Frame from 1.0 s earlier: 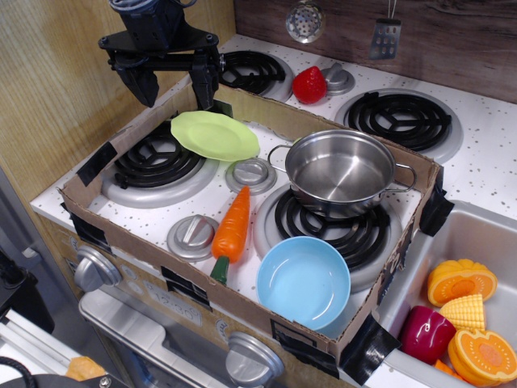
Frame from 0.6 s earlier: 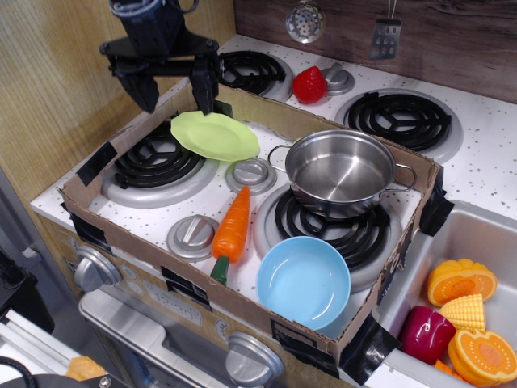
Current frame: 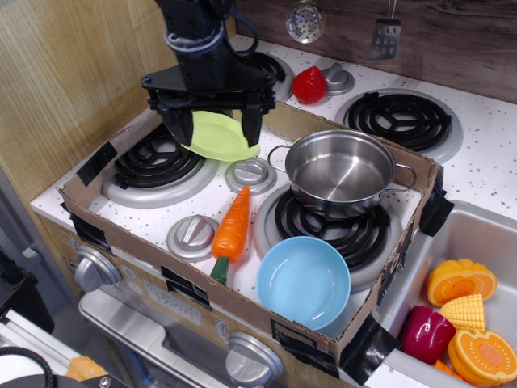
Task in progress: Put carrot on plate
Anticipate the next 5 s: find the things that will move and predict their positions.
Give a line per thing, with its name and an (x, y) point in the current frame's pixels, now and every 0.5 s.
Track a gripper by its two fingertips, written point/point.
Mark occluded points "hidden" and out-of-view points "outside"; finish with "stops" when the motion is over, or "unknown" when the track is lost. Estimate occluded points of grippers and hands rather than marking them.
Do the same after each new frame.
orange toy carrot: (232, 232) (232, 232) (232, 232) (232, 232) (232, 230) (231, 213) (221, 152) (191, 107) (204, 115) (211, 118) (215, 116)
light green plate: (215, 136) (215, 136) (215, 136) (215, 136) (215, 136) (215, 136) (216, 136) (218, 137) (238, 141) stops
black robot gripper: (186, 145)/(252, 146) (216, 178)/(286, 178) (209, 219)/(277, 217) (204, 249)/(271, 245) (200, 254)/(258, 247) (210, 233)/(252, 230) (198, 170)/(239, 172) (169, 123)/(202, 126) (174, 134)/(217, 141) (170, 119)/(222, 130) (168, 33)/(232, 55)

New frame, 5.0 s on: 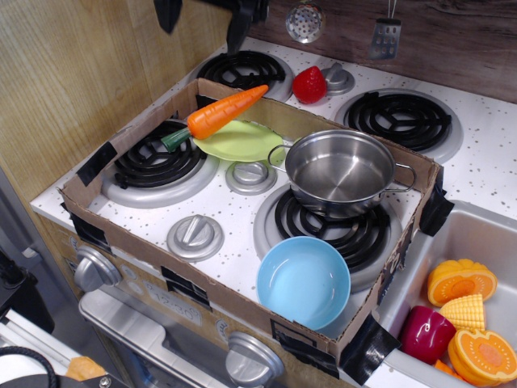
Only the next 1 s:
orange toy carrot: (215, 116) (233, 121) (243, 120)
black robot gripper: (168, 33)/(232, 55) (171, 24)/(238, 46) (171, 23)/(238, 44)

